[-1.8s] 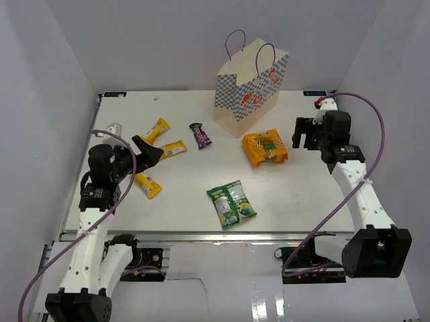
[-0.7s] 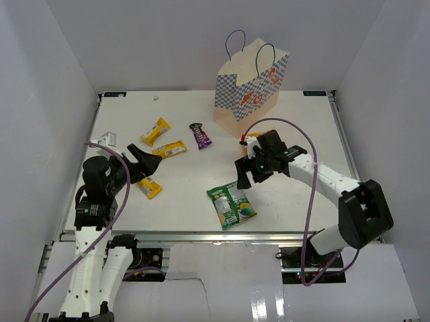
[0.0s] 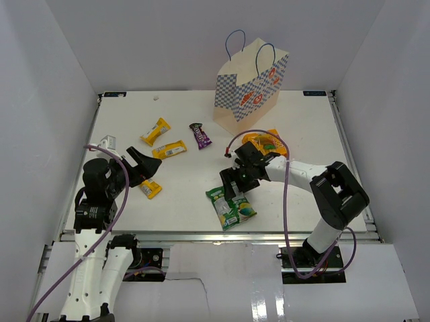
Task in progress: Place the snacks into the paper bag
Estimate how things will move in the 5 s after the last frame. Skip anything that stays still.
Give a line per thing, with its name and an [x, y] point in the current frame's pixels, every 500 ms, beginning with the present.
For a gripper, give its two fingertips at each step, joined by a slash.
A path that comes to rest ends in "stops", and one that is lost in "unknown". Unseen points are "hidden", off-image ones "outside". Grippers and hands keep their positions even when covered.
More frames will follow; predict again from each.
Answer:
green snack bag: [231, 205] [234, 203] [228, 145] [224, 60] [241, 33] hidden hidden hidden hidden hidden hidden
purple candy packet: [200, 135] [200, 135] [200, 135] [200, 135] [200, 135] [200, 135] [200, 135] [200, 135] [199, 137] [202, 127] [223, 83]
robot's left gripper: [144, 168]/[160, 160] [144, 168]/[160, 160] [144, 167]/[160, 159] [143, 166]/[159, 158] [143, 166]/[159, 158] [148, 165]/[163, 157] [177, 161]/[192, 151] [191, 141]/[208, 134] [194, 134]/[207, 130] [193, 142]/[195, 141] [218, 69]/[219, 70]
robot's right gripper: [226, 199]/[242, 192] [232, 194]/[233, 194] [229, 166]/[229, 164] [229, 59]/[230, 57] [240, 31]/[241, 30] [245, 52]/[255, 37] [251, 50]/[269, 25] [262, 171]/[270, 149] [264, 184]/[272, 165] [263, 181]/[271, 163] [264, 176]/[272, 158]

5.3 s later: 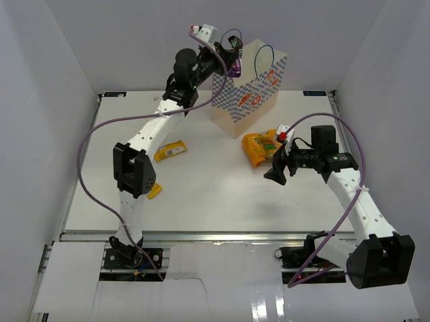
orange snack bag: [265, 148] [265, 148] [265, 148] [265, 148] [265, 148] [265, 149] [266, 150] [266, 156] [255, 133] [229, 79] [231, 43]
robot's left gripper: [236, 52]/[237, 52] [235, 56]/[239, 56] [232, 61]/[243, 61] [207, 86]/[224, 95] [166, 161]/[184, 162] [163, 171]/[181, 168] [164, 170]/[181, 168] [166, 169]/[183, 167] [174, 170]/[190, 169] stops
robot's right gripper: [264, 175]/[273, 156] [263, 180]/[271, 162] [262, 185]/[270, 169] [268, 159]/[287, 154] [265, 148]/[282, 142] [267, 151]/[280, 145] [270, 148]/[276, 144] [271, 151]/[273, 148] [259, 147]/[260, 143] [238, 74]/[239, 69] [239, 36]/[241, 33]

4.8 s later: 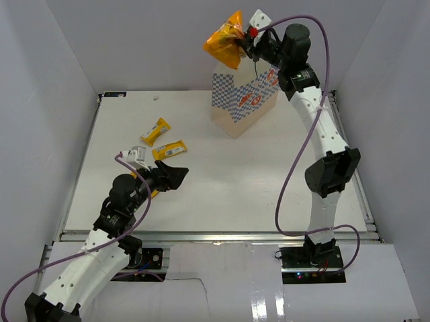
orange snack bag: [226, 41] [236, 44] hidden hidden hidden hidden hidden hidden hidden hidden hidden
yellow snack bar: [169, 150] [169, 150] [169, 150] [169, 150] [169, 150] [169, 150] [167, 152] [185, 120] [228, 65] [240, 63] hidden
robot's left gripper: [172, 168]/[187, 168] [172, 169]/[187, 168] [167, 172]/[175, 154] [164, 170]/[162, 149] [167, 162]/[165, 144] [166, 160]/[166, 148] [165, 154]/[165, 151] [176, 123]/[178, 121] [227, 63]/[229, 63] [236, 56]/[240, 56] [229, 50]/[245, 52]
robot's right gripper: [237, 38]/[239, 35] [245, 44]/[249, 41] [247, 31]/[268, 13] [253, 119]/[261, 91] [262, 182]/[267, 161] [261, 187]/[265, 166] stops

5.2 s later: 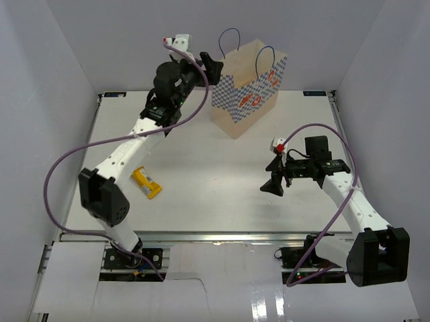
yellow snack bar: [146, 182] [146, 182] [147, 181] [163, 160] [205, 105] [233, 62] [234, 66] [237, 83] [238, 87] stops
robot's left gripper: [201, 61]/[220, 62] [141, 168]/[154, 153] [143, 193]/[154, 180] [151, 179]/[154, 177] [214, 115]/[215, 115] [235, 65]/[238, 65] [234, 66]/[241, 64] [226, 64]/[239, 64] [155, 90]/[176, 95] [141, 119]/[159, 125] [144, 131]/[161, 137]
robot's right gripper: [260, 187]/[265, 169] [271, 161]/[290, 154] [273, 163]/[292, 158] [272, 163]/[292, 158] [258, 184]/[267, 168] [258, 186]/[265, 169] [258, 186]/[265, 169] [258, 186]/[265, 169] [258, 187]/[264, 170] [258, 185]/[264, 167] [258, 182]/[264, 165]

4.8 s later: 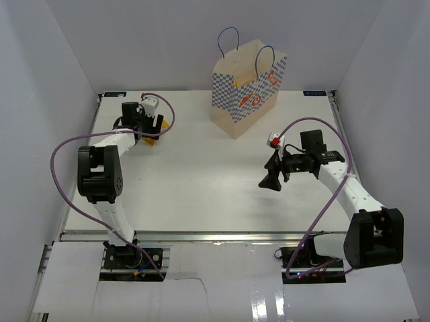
yellow snack bar: [155, 131] [156, 131] [158, 136] [186, 148] [205, 160] [210, 165] [211, 111] [236, 60] hidden hidden hidden
robot's left gripper: [142, 126]/[159, 132] [143, 133]/[158, 137] [153, 138]/[156, 138] [186, 155]/[188, 156] [208, 169]/[210, 170] [206, 168]/[214, 172] [194, 158]/[205, 168] [181, 165]/[196, 171] [177, 165]/[193, 170] [171, 160]/[188, 163] [171, 163]/[188, 165]
robot's right gripper: [258, 184]/[264, 167] [258, 178]/[264, 161] [256, 173]/[263, 158] [216, 163]/[229, 156] [201, 148]/[214, 151] [204, 161]/[207, 162] [205, 110]/[207, 108] [230, 52]/[235, 49] [230, 67]/[250, 54] [257, 124]/[275, 112] [279, 153]/[300, 145]

